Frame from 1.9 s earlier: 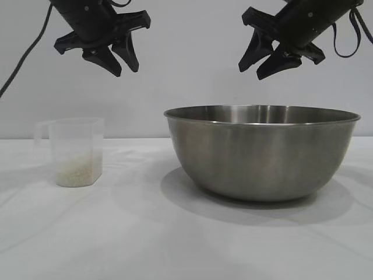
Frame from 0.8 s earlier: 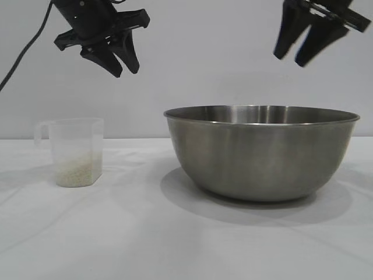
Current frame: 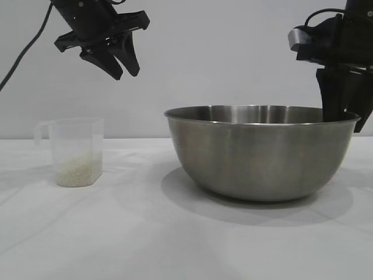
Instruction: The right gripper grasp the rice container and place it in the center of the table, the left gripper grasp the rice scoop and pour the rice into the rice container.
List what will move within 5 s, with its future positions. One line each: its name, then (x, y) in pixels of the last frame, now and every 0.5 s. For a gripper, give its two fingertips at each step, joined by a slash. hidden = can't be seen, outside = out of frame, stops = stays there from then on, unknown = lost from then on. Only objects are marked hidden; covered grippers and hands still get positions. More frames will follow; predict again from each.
stainless steel bowl: (262, 152) (261, 152) (215, 158) (211, 158) stops
left gripper: (119, 79)/(136, 75) (119, 79)/(136, 75) (119, 79)/(136, 75) (119, 79)/(136, 75) (119, 80)/(136, 76) (118, 78)/(135, 74) (117, 69)/(134, 65) (114, 72)/(131, 68) (59, 60)/(79, 60) (35, 86)/(47, 78) (22, 125)/(21, 103)
right gripper: (332, 131)/(356, 132) (329, 132)/(340, 132) (285, 133)/(294, 133) (270, 99)/(299, 104) (346, 45)/(367, 54) outside outside outside outside outside outside

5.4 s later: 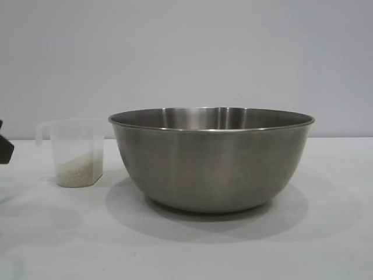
clear plastic measuring cup: (75, 152) (75, 152) (75, 152) (75, 152) (78, 152) (81, 152) (83, 152) (85, 152) (87, 152) (83, 146) (94, 107)
left gripper: (11, 155)/(1, 124) (16, 159)/(9, 131) (31, 163)/(27, 141) (45, 164)/(44, 147) (52, 161)/(52, 147) (57, 161)/(58, 150) (63, 155)/(65, 146) (68, 152)/(70, 145) (73, 150)/(74, 143) (74, 135)/(76, 129) (83, 99)/(87, 84)

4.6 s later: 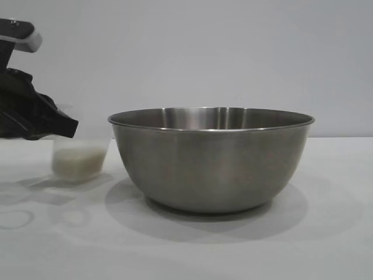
clear plastic measuring cup: (82, 143) (99, 94) (130, 61) (157, 55) (171, 83) (177, 77) (187, 60) (149, 33) (81, 86) (59, 147) (68, 154)
left gripper: (75, 131)/(76, 125) (87, 86)/(93, 69) (129, 24)/(141, 32) (180, 14)/(179, 24) (211, 51)/(206, 60) (217, 46)/(212, 54) (219, 25)/(216, 34) (161, 18)/(171, 13) (76, 73)/(85, 67) (47, 135)/(57, 129) (46, 145)/(56, 143)

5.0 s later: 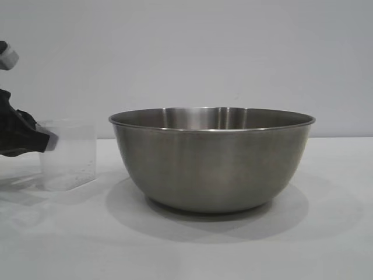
left gripper: (47, 143)/(57, 142) (45, 158)/(53, 156) (36, 171)/(36, 164) (5, 111)/(0, 105) outside outside outside outside outside outside outside

